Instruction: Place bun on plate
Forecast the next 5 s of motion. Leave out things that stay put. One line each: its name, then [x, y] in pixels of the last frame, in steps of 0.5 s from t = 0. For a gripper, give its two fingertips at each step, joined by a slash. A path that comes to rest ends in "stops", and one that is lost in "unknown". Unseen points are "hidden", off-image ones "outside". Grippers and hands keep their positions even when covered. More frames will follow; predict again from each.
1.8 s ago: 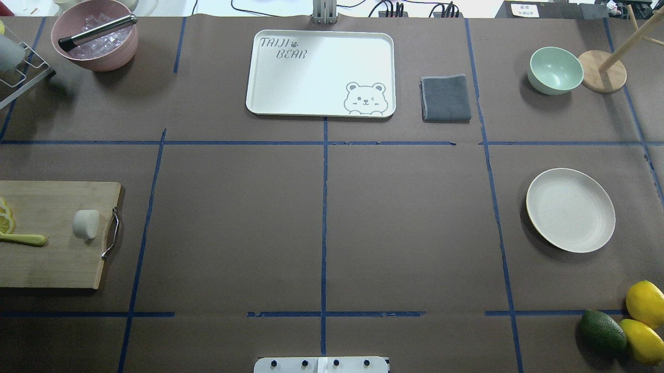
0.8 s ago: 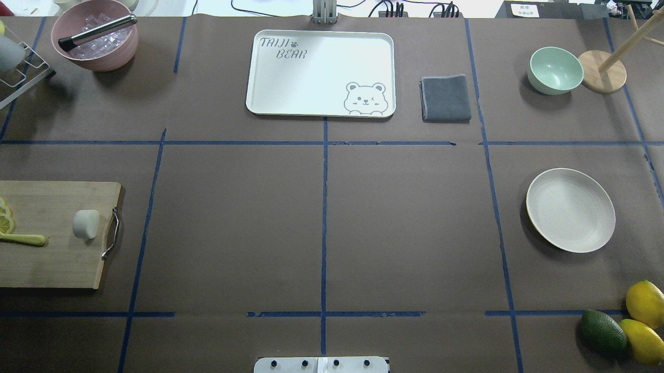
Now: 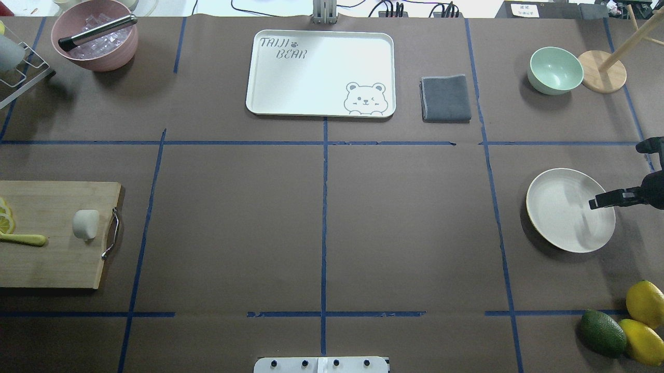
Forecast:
round white plate: [571, 210] [566, 209] [537, 198] [474, 173] [381, 171] [328, 187] [315, 197] stops
robot's right gripper: [591, 203]/[622, 201] [597, 209]/[609, 208] [587, 202]/[590, 202] [521, 166]/[522, 167] [421, 163]/[422, 163] [364, 187]/[365, 187] [353, 195]/[362, 197] [365, 172]/[395, 180] [430, 132]/[467, 137] [552, 123]/[592, 117] outside

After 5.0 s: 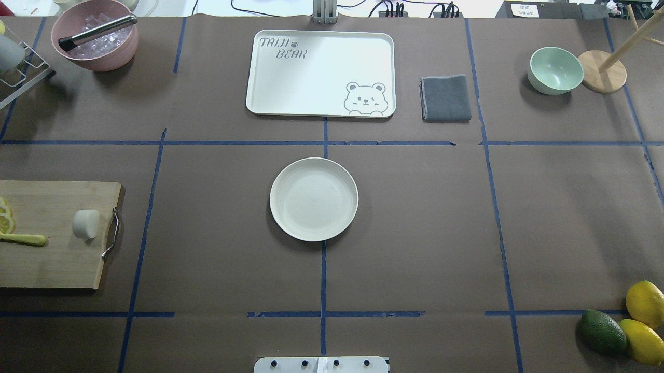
white bun: [86, 224] [86, 224] [86, 224] [86, 224] [86, 224] [86, 224] [86, 224] [90, 223] [162, 209] [234, 196] [280, 193]
robot's left gripper: outside outside outside outside [33, 174]/[73, 176] [60, 203]/[101, 204] [69, 210]/[101, 211] [80, 211]/[96, 212] [111, 195]/[128, 196] [204, 177]/[220, 176] [292, 184]/[308, 182]

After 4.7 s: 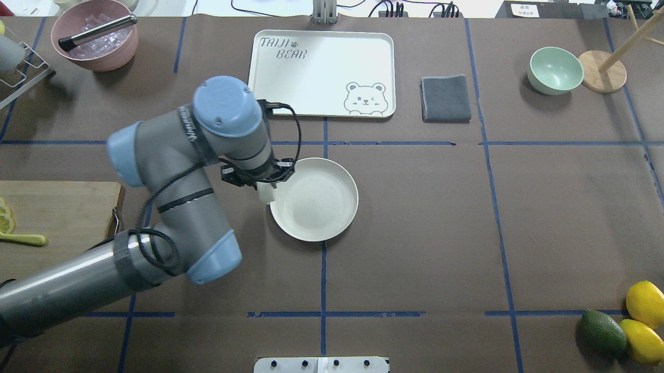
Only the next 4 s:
white bun: [266, 190] [292, 197] [318, 204] [324, 205] stops
robot's left gripper: [249, 178]/[265, 177] [310, 190]/[325, 188] [308, 197]/[335, 194] [239, 174]/[281, 176] [60, 121]/[104, 135] outside outside outside outside

